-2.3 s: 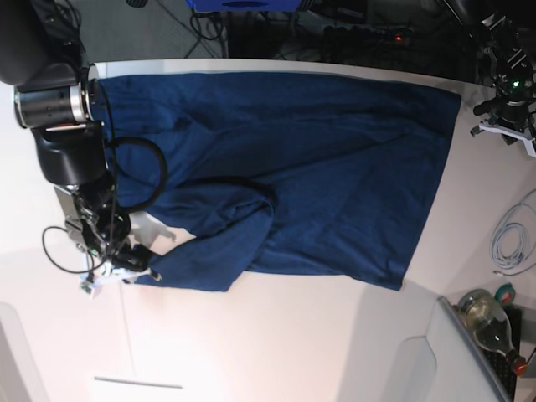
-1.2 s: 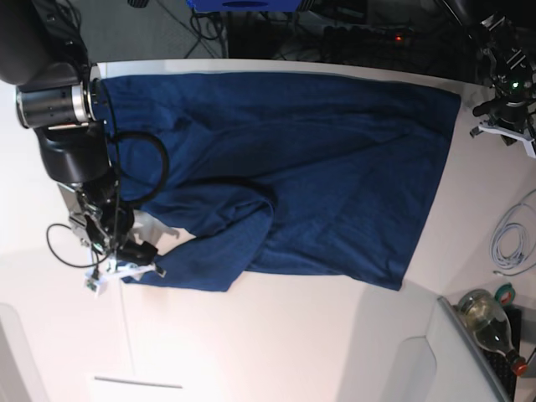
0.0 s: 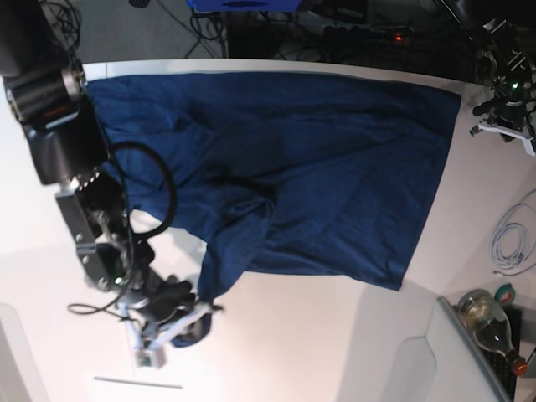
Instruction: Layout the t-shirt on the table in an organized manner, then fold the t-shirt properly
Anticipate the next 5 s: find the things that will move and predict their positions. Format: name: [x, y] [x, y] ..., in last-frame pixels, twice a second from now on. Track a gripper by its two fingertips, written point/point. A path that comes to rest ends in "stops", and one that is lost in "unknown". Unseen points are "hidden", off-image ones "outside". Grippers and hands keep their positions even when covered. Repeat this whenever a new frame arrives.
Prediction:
robot's left gripper: [506, 138]/[506, 138] [512, 145]/[512, 145] [517, 136]/[516, 136] [516, 137]/[515, 137] [514, 148]/[514, 148] [448, 148]/[448, 148] [449, 140]/[449, 140] [451, 140]/[451, 140] [452, 140]/[451, 140] [454, 140]/[454, 140] [461, 154]/[461, 154]
robot's right gripper: [191, 341]/[188, 340] [319, 310]/[316, 311] [360, 264]/[357, 265] [368, 274]/[361, 276] [273, 262]/[246, 263] [141, 212]/[122, 197] [154, 217]/[137, 201] [146, 224]/[146, 223] [129, 258]/[128, 258] [114, 257]/[113, 256] [130, 276]/[112, 259]

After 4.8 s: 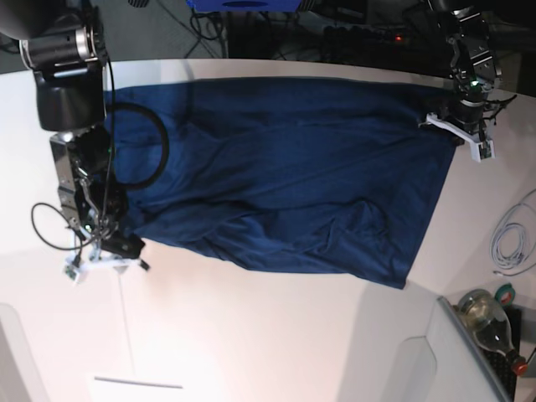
dark blue t-shirt: [267, 171] [268, 172] [268, 172] [268, 172] [267, 176] [267, 181] [266, 182] [265, 182] [262, 182] stops
robot's left gripper: [455, 142]/[455, 142] [461, 155]/[461, 155] [459, 154]/[459, 154] [459, 153]/[459, 153] [457, 149]/[457, 149] [457, 146]/[457, 146] [458, 146]/[457, 146] [449, 149]/[449, 149] [455, 147]/[455, 147] stops
robot's right gripper: [119, 264]/[103, 249] [166, 234]/[148, 218] [165, 228]/[154, 218] [172, 229]/[171, 229] [152, 270]/[152, 269] [147, 299]/[147, 299] [131, 308]/[119, 299] [108, 258]/[98, 249] [85, 250]/[81, 246] [99, 278]/[84, 266] [146, 254]/[123, 243]

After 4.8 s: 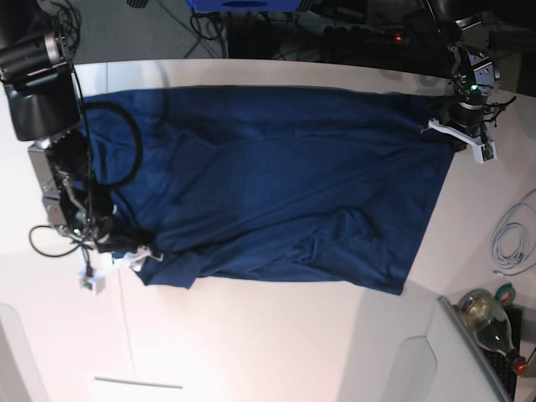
dark blue t-shirt: [258, 182] [258, 182] [258, 182] [257, 181] [256, 180] [256, 179] [256, 179] [255, 178] [255, 177] [255, 175] [254, 169]
robot's left gripper: [455, 144]/[455, 145] [456, 144]/[456, 144] [456, 143]/[456, 143] [459, 140]/[459, 140] [460, 139]/[460, 139] [461, 148]/[461, 148] [460, 139]/[460, 139] [476, 150]/[475, 150] [451, 138]/[451, 138] [454, 117]/[454, 117] [458, 128]/[458, 128]
robot's right gripper: [142, 266]/[119, 255] [137, 249]/[119, 244] [103, 265]/[103, 265] [94, 281]/[94, 281] [87, 265]/[78, 262] [75, 221]/[75, 221] [54, 217]/[54, 216] [74, 221]/[74, 221] [100, 128]/[100, 128] [94, 116]/[94, 116] [81, 107]/[81, 107]

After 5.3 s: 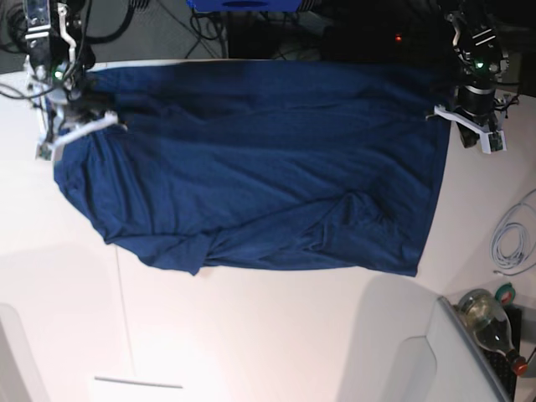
robot's left gripper: [467, 142]/[467, 142] [469, 229]/[469, 229] [454, 248]/[423, 254] [441, 256]/[411, 261] [433, 245]/[402, 251] [420, 243]/[409, 244] [412, 248]/[410, 248] [404, 250]/[402, 250] [404, 252]/[402, 252] [404, 248]/[402, 248] [410, 239]/[408, 239]
robot's right gripper: [82, 137]/[82, 137] [123, 296]/[106, 288] [136, 287]/[109, 275] [177, 274]/[148, 268] [176, 267]/[147, 262] [158, 280]/[130, 273] [160, 275]/[131, 270] [149, 267]/[121, 262] [136, 274]/[135, 274] [142, 273]/[141, 273] [124, 249]/[123, 249]

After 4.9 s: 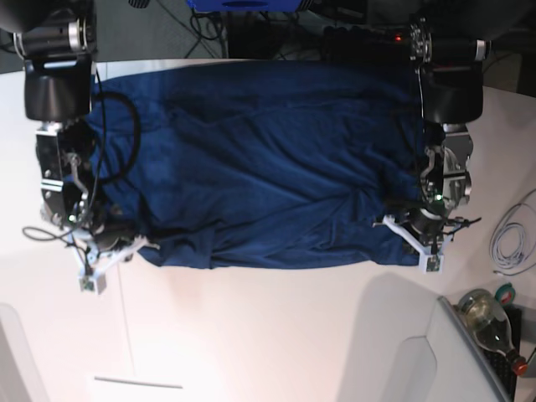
dark blue t-shirt: [254, 165] [252, 149] [252, 149] [255, 149] stops
robot's left gripper: [410, 248]/[408, 248] [418, 203]/[416, 203] [415, 198]/[412, 197] [433, 199]/[402, 198] [449, 195]/[417, 195] [449, 195]/[417, 195] [462, 201]/[430, 206] [462, 204]/[425, 214] [441, 214]/[404, 220] [449, 230]/[410, 235] [441, 233]/[405, 242]
robot's right gripper: [126, 262]/[125, 262] [111, 222]/[110, 221] [133, 243]/[108, 239] [170, 243]/[139, 239] [163, 238]/[138, 234] [150, 247]/[150, 246] [152, 244]/[151, 244] [152, 244]/[152, 244] [152, 246]/[152, 246] [152, 248]/[151, 248] [152, 250]/[151, 250]

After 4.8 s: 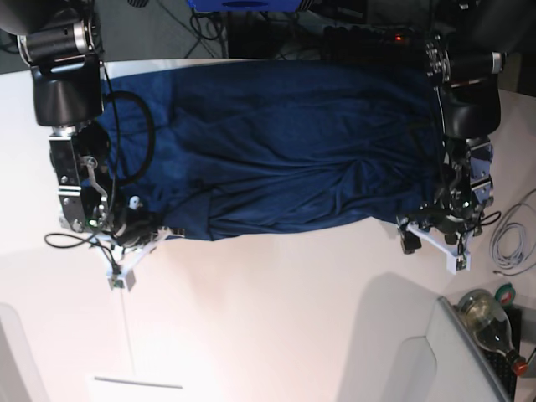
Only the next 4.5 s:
dark blue t-shirt: [257, 150] [257, 150] [258, 155] [260, 158] [261, 161] [258, 150] [255, 139] [254, 131] stops
robot's left gripper: [445, 239]/[408, 246] [436, 232]/[408, 237] [423, 245]/[421, 245] [435, 267]/[433, 267] [460, 275]/[458, 275] [447, 212]/[446, 212] [456, 167]/[455, 167] [454, 150]/[452, 150] [450, 143]/[448, 143] [450, 137]/[448, 137]
robot's right gripper: [152, 250]/[151, 250] [151, 250]/[150, 250] [148, 267]/[148, 267] [145, 268]/[144, 268] [145, 261]/[145, 261] [132, 233]/[131, 233] [119, 190]/[118, 190] [127, 182]/[127, 182] [127, 157]/[127, 157] [133, 150]/[133, 149]

